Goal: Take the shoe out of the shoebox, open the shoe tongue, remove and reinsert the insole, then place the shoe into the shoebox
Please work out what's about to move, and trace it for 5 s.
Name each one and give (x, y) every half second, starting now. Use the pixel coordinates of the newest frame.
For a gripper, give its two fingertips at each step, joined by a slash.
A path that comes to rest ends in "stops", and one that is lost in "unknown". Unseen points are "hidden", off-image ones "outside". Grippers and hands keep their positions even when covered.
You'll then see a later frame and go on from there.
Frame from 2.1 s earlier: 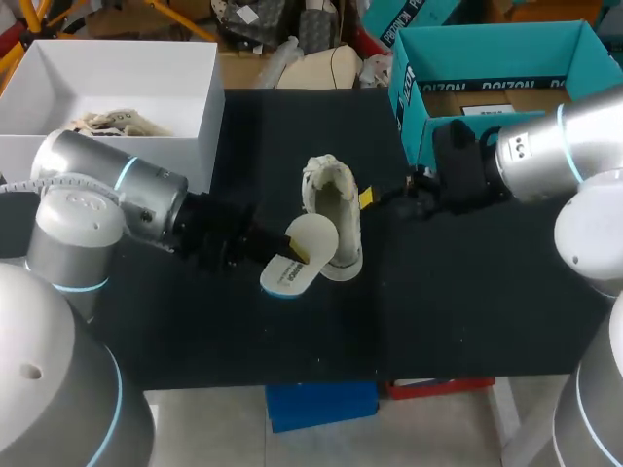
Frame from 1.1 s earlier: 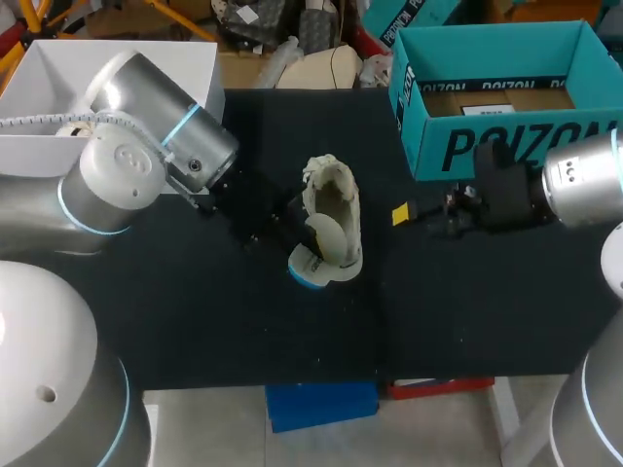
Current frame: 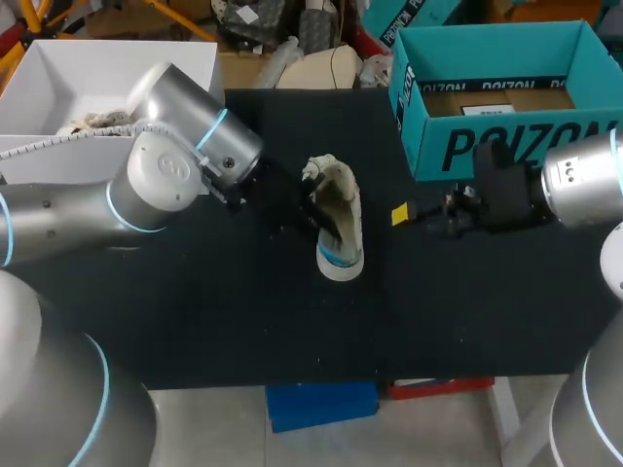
robot's left gripper: (342, 242)/(340, 244) (349, 230)/(336, 244) (344, 236)/(331, 252) (333, 250)/(331, 251) (334, 239)/(332, 240) (331, 234)/(330, 236) (334, 239)/(332, 240) (344, 241)/(337, 245) (356, 207)/(327, 224) (334, 238)/(333, 238) (332, 256)/(332, 256)

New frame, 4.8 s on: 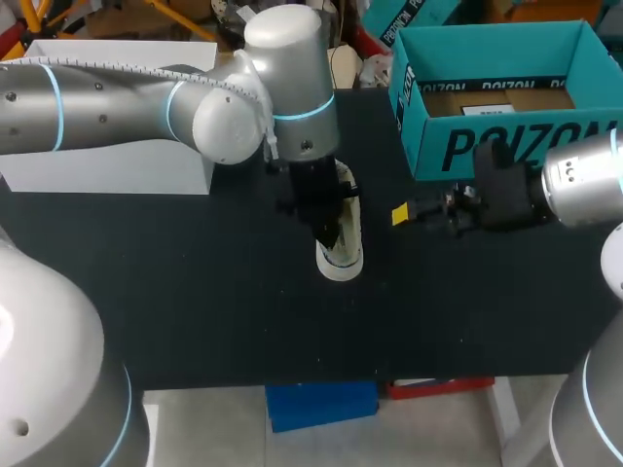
robot's left gripper: (332, 247)/(332, 247) (342, 253)/(342, 253) (345, 175)/(345, 175) (324, 138)/(324, 138) (336, 172)/(336, 172) (337, 202)/(337, 202) (334, 188)/(334, 189) (301, 169)/(287, 196) (298, 165)/(278, 205) (298, 165)/(278, 205) (297, 165)/(272, 205)

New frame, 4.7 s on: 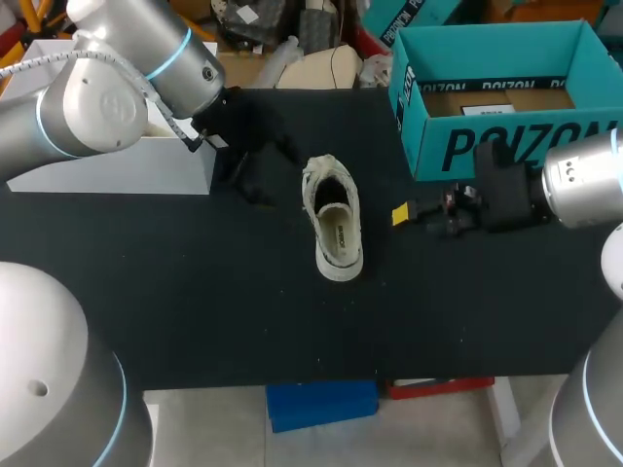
white sneaker: (333, 218) (333, 218) (333, 218) (333, 218) (333, 218) (335, 217) (312, 148) (266, 88) (156, 48) (119, 65) (131, 78)
white insole with blue edge: (335, 223) (335, 223) (335, 223) (335, 223) (335, 223) (337, 222) (317, 154) (302, 104) hidden hidden hidden
robot's left gripper: (298, 165)/(278, 205) (294, 162)/(264, 200) (312, 172)/(276, 196) (309, 208)/(289, 211) (324, 208)/(305, 211) (321, 215)/(318, 216) (327, 164)/(326, 165) (251, 82)/(250, 83) (145, 57)/(145, 59) (115, 79)/(114, 81) (128, 88)/(128, 90)

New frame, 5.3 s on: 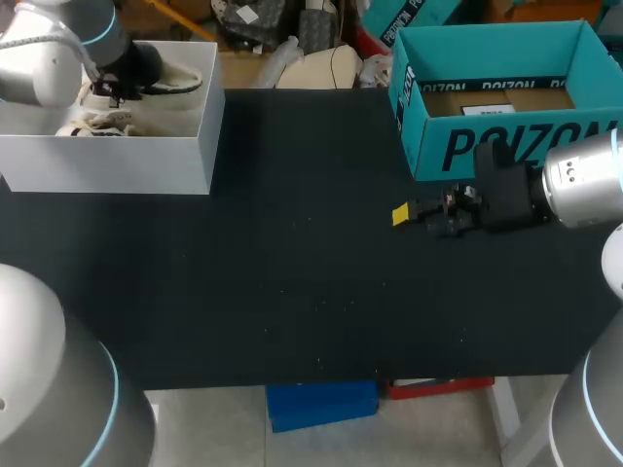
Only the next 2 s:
white sneaker: (138, 86) (144, 106) stops
robot's left gripper: (138, 96)/(137, 98) (148, 103)/(146, 114) (162, 65)/(158, 98) (180, 62)/(194, 92) (185, 129)/(210, 152)

